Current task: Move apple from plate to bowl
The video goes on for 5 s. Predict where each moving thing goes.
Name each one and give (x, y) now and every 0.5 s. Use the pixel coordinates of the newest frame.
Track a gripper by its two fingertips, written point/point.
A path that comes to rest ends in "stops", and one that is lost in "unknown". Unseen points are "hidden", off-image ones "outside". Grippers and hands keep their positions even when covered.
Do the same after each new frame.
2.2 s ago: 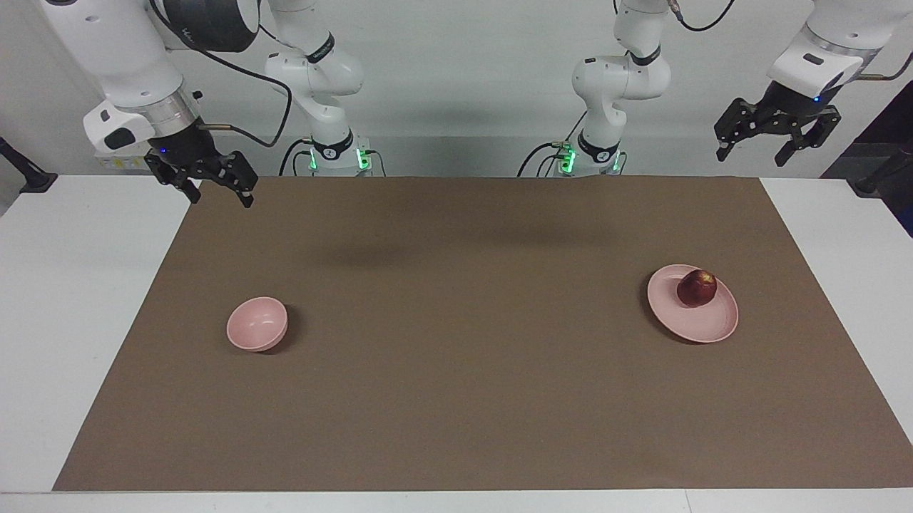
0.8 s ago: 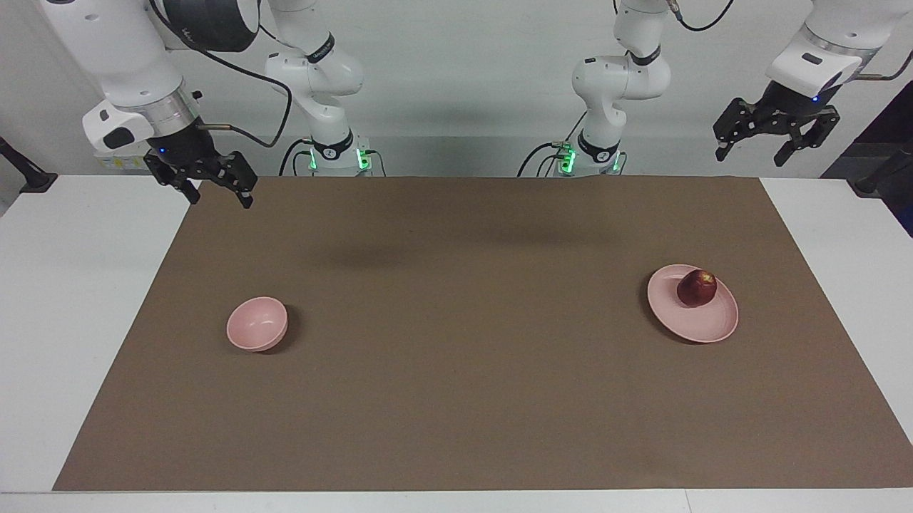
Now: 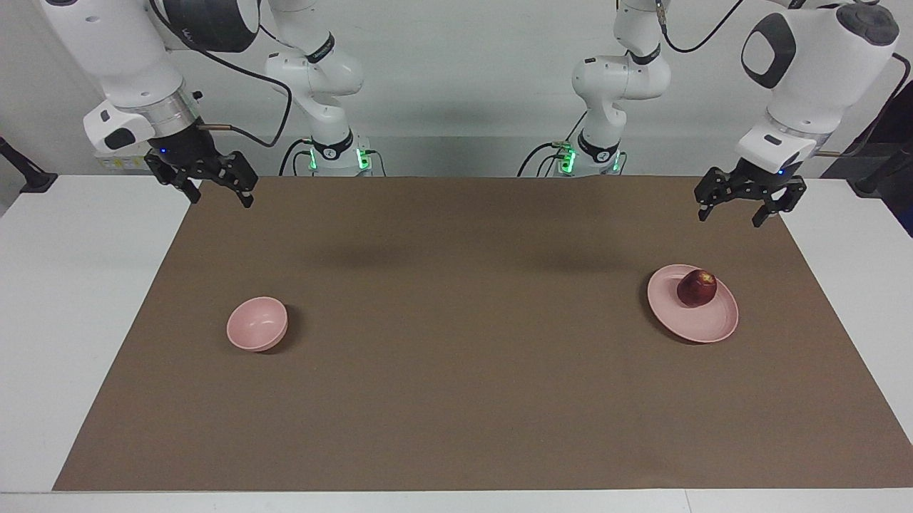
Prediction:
dark red apple: (696, 288) (696, 288) (696, 288) (696, 288) (699, 289) (700, 288) (695, 278) (656, 253) (609, 230) (579, 214) (567, 207)
robot's left gripper: (704, 219)/(754, 224) (699, 252)/(745, 258) (683, 278)/(725, 282) (680, 288)/(720, 291) (685, 290)/(715, 292) (686, 291)/(717, 294) (690, 275)/(724, 279) (650, 248)/(681, 257) (602, 222)/(623, 238) (575, 205)/(590, 225) (564, 194)/(576, 217)

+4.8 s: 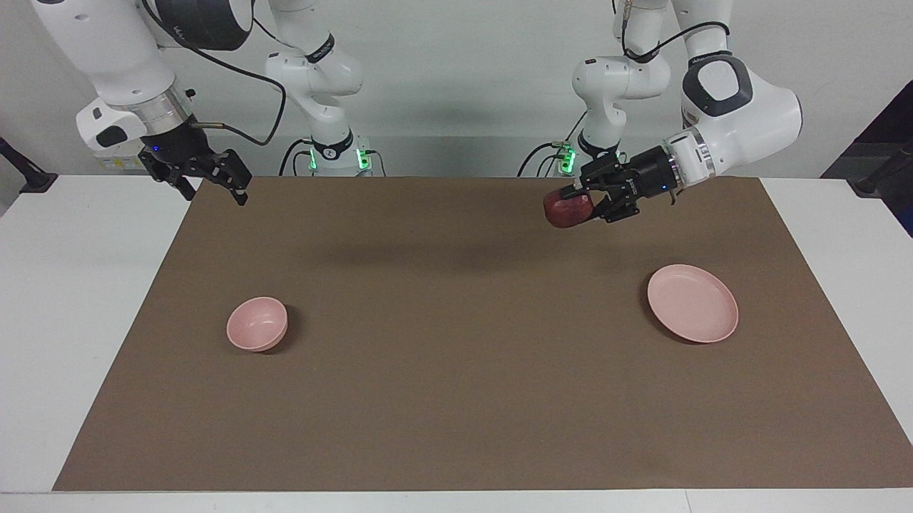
dark red apple: (568, 208) (566, 205) (565, 205) (560, 204) (554, 205) (546, 211) (540, 219) (534, 218) (532, 218) (527, 216) (524, 216)
robot's left gripper: (564, 197)/(577, 219) (564, 194)/(575, 217) (563, 193)/(574, 216) (558, 192)/(569, 215) (550, 193)/(563, 216) (542, 201)/(556, 223) (534, 209)/(549, 230) (529, 208)/(544, 229) (529, 209)/(543, 229) (525, 209)/(540, 228) (516, 206)/(531, 225)
robot's right gripper: (194, 196)/(243, 201) (220, 204)/(265, 211) (306, 209)/(337, 222) (380, 217)/(400, 236) (428, 204)/(438, 230) (471, 199)/(478, 230) (499, 196)/(505, 227) (507, 196)/(512, 228) (506, 197)/(510, 229) (506, 200)/(509, 232) (514, 198)/(516, 230)

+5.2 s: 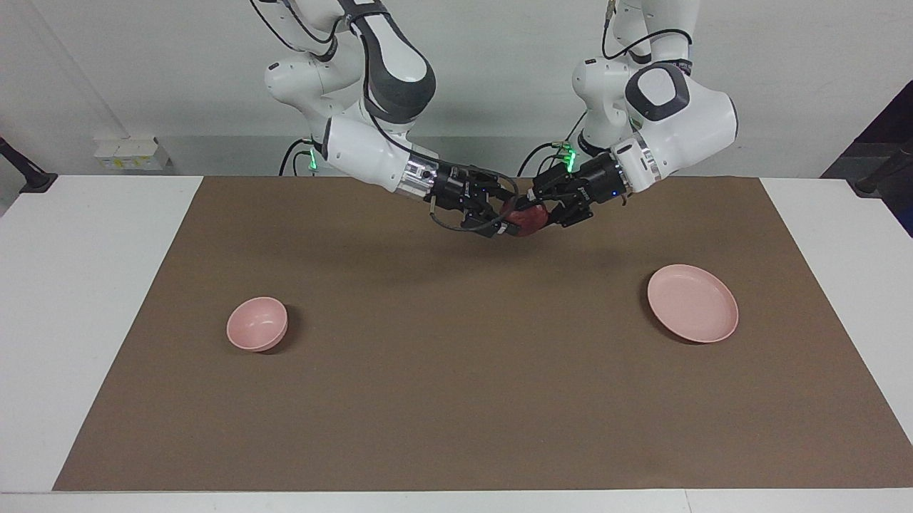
dark red apple: (525, 217) (526, 215) (531, 217) (521, 224) (485, 242) (418, 264) (329, 281) (268, 297) (255, 311) (257, 319) (260, 323)
robot's left gripper: (518, 208)/(533, 226) (519, 207)/(534, 226) (511, 200)/(530, 222) (516, 203)/(540, 225) (555, 223)/(590, 240) (636, 246)/(680, 255) (696, 225)/(748, 235) (713, 162)/(769, 172) (717, 162)/(772, 172) (720, 161)/(775, 171) (723, 160)/(779, 169)
robot's right gripper: (516, 201)/(518, 228) (517, 201)/(519, 227) (521, 201)/(524, 227) (517, 207)/(521, 233) (477, 226)/(481, 251) (410, 250)/(412, 275) (315, 266)/(322, 290) (250, 285)/(260, 307) (241, 298)/(251, 321) (245, 301)/(257, 328) (221, 288)/(249, 309)

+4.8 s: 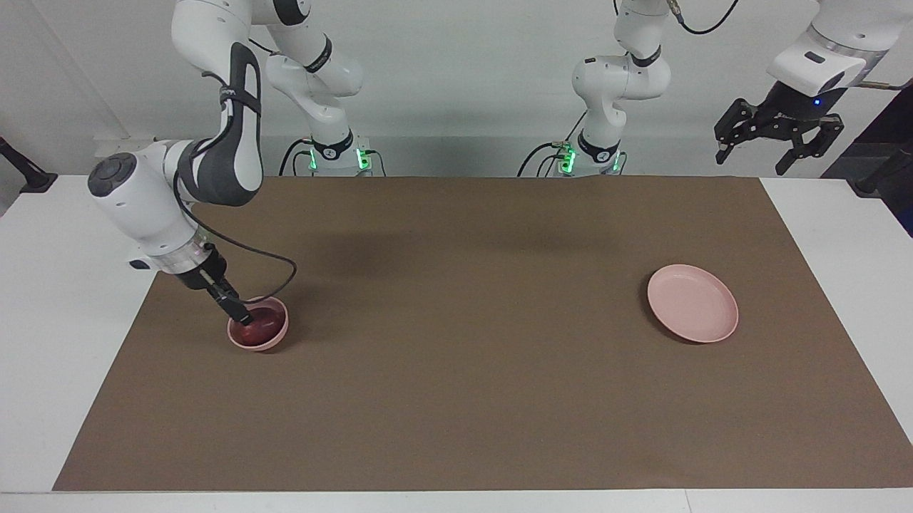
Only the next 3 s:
robot's right gripper: (229, 295)/(249, 320) (206, 281)/(249, 288) (233, 232)/(284, 233) (226, 200)/(277, 201) (226, 200)/(276, 202) (221, 189)/(273, 191) (221, 193)/(273, 195)

